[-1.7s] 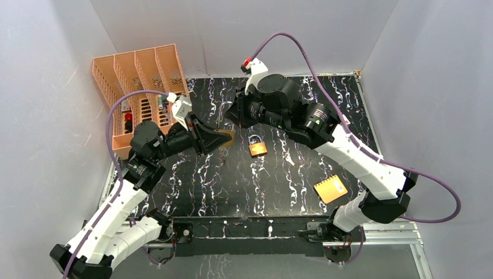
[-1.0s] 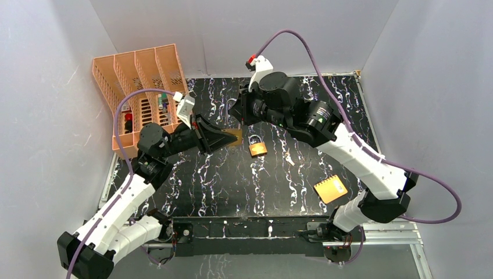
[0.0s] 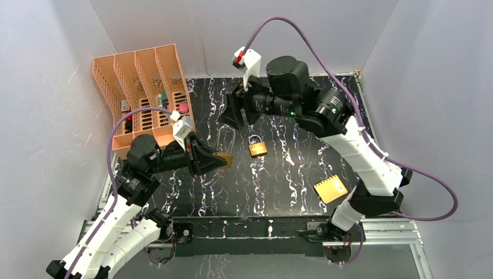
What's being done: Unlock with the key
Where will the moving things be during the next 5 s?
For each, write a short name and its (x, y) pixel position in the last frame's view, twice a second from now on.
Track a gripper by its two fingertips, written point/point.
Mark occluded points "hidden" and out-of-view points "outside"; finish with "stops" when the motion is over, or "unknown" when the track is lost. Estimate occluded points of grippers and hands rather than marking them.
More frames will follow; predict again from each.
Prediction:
brass padlock with long shackle: (224, 152) (223, 149) (222, 147) (223, 152) (223, 160) (219, 163) (226, 153) (232, 156) (232, 158) (230, 157) (234, 159)
bunch of silver keys: (221, 173) (221, 168) (220, 164) (219, 169) (217, 178) (213, 178) (218, 171) (227, 171) stops
robot's left gripper: (226, 159)/(227, 161) (226, 155)/(227, 158) (226, 151)/(227, 154) (225, 148)/(226, 150) (225, 154)/(226, 157) (221, 167)/(220, 171) (219, 161)/(218, 165) (230, 154)/(231, 156) (233, 161)/(235, 161) (231, 161)/(233, 160) (230, 157)/(232, 157)
robot's right gripper: (218, 118)/(230, 106) (224, 126)/(224, 126) (214, 139)/(214, 139) (210, 129)/(215, 127) (227, 137)/(239, 112) (230, 156)/(228, 119) (228, 154)/(227, 150) (249, 153)/(260, 126) (256, 154)/(272, 135) (253, 154)/(270, 135) (252, 157)/(269, 139)

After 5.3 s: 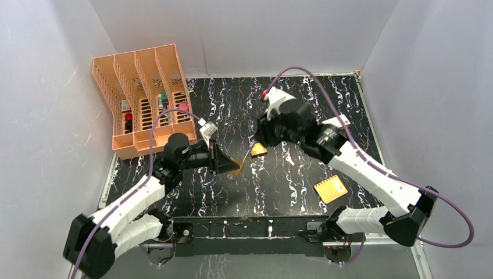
brass padlock with long shackle: (239, 162) (239, 166) (240, 170) (241, 172) (245, 176) (254, 182) (245, 178) (231, 168) (224, 163) stops
bunch of silver keys: (232, 176) (231, 180) (231, 183) (232, 184) (236, 188) (245, 193) (240, 191) (229, 183) (224, 180) stops
robot's left gripper: (238, 165)/(239, 166) (237, 172)/(238, 174) (238, 169)/(238, 172) (238, 161)/(239, 163) (249, 183)/(251, 183) (252, 183)/(254, 183) (242, 179)/(244, 179) (221, 165)/(225, 164) (211, 155)/(229, 150) (198, 151)/(215, 144) (199, 156)/(217, 153)
robot's right gripper: (253, 137)/(260, 132) (243, 138)/(247, 135) (244, 149)/(245, 148) (255, 144)/(264, 136) (269, 134)/(283, 126) (268, 137)/(282, 129) (268, 139)/(282, 132) (269, 141)/(283, 134) (267, 143)/(285, 134) (260, 151)/(277, 148) (257, 136)/(268, 134)

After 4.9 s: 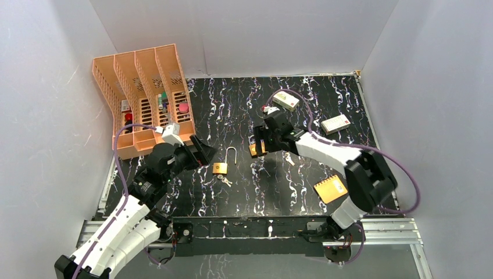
brass padlock with short shackle: (257, 147) (257, 147) (258, 150) (259, 152) (260, 157) (258, 160) (257, 161) (256, 164) (257, 169) stops
robot's left gripper: (198, 154)/(216, 149) (200, 157)/(218, 154) (201, 159)/(219, 156) (201, 159)/(219, 156) (207, 154)/(225, 152) (229, 145)/(243, 151) (247, 142)/(255, 151) (257, 150)/(259, 153) (257, 154)/(257, 155) (258, 162)/(258, 164) (252, 163)/(257, 170)
robot's right gripper: (257, 149)/(273, 146) (257, 131)/(266, 129) (256, 136)/(264, 134) (260, 137)/(260, 137) (265, 140)/(265, 140) (265, 144)/(265, 144) (262, 146)/(262, 146) (263, 146)/(263, 146) (259, 147)/(267, 143) (264, 149)/(275, 145) (269, 155)/(280, 151)

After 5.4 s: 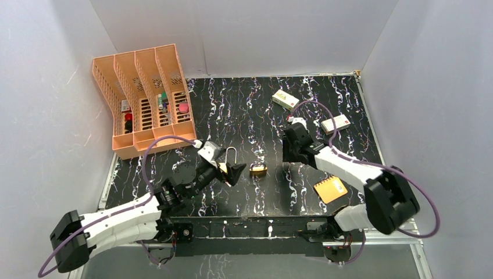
small silver keys on a ring: hidden hidden (289, 158) (287, 159) (281, 142) (275, 129) stops
robot's left gripper: (227, 150)/(246, 163) (214, 157)/(234, 167) (214, 159)/(235, 170) (215, 157)/(236, 167) (238, 136)/(257, 146) (269, 133)/(277, 156) (277, 137)/(284, 161) (275, 132)/(281, 150) (277, 138)/(279, 145) (275, 132)/(280, 146) (278, 134)/(279, 138)
robot's right gripper: (284, 157)/(292, 156) (283, 155)/(289, 154) (284, 154)/(287, 153) (288, 152)/(288, 152) (281, 123)/(281, 123) (274, 126)/(274, 126) (273, 123)/(273, 123) stops

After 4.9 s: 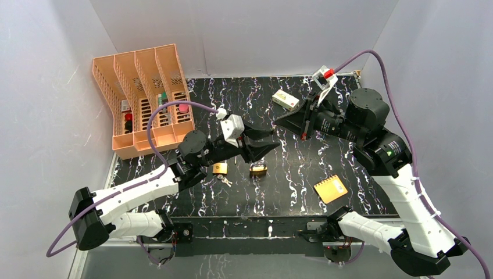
small silver keys on a ring: (274, 128) (275, 129) (276, 130) (270, 139) (249, 180) (244, 190) stops
robot's left gripper: (276, 133)/(280, 142) (278, 135)/(279, 137) (276, 135)/(277, 136) (271, 131)/(272, 132) (263, 124)/(263, 125) (224, 127)/(241, 143) (188, 147)/(208, 147) (194, 155)/(208, 152) (225, 167)/(223, 179) (227, 174)/(222, 190) (207, 164)/(207, 174)
robot's right gripper: (275, 120)/(275, 120) (276, 121)/(276, 121) (277, 122)/(277, 122) (276, 125)/(277, 123) (272, 130)/(278, 122) (270, 151)/(275, 148) (245, 194)/(252, 190) (243, 191)/(251, 189) (242, 187)/(250, 184) stops

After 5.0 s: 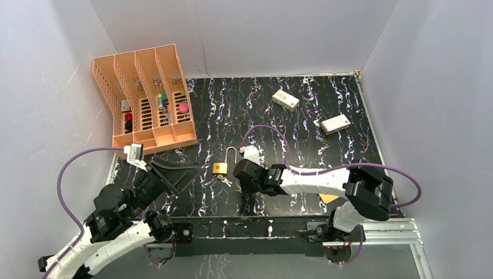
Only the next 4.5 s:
small silver keys on a ring: (244, 190) hidden hidden hidden hidden (265, 156) stops
robot's left gripper: (200, 163)/(202, 166) (201, 165)/(207, 165) (201, 165)/(208, 166) (202, 165)/(210, 166) (220, 155)/(232, 164) (258, 142)/(267, 164) (272, 151)/(274, 160) (272, 156)/(273, 157) (264, 153)/(264, 154) (262, 153)/(262, 154)
robot's right gripper: (242, 187)/(250, 184) (241, 189)/(248, 187) (241, 190)/(246, 188) (246, 189)/(246, 189) (251, 157)/(251, 157) (266, 148)/(266, 148) (269, 146)/(269, 146) (270, 145)/(270, 145) (271, 145)/(271, 145) (268, 148)/(268, 148)

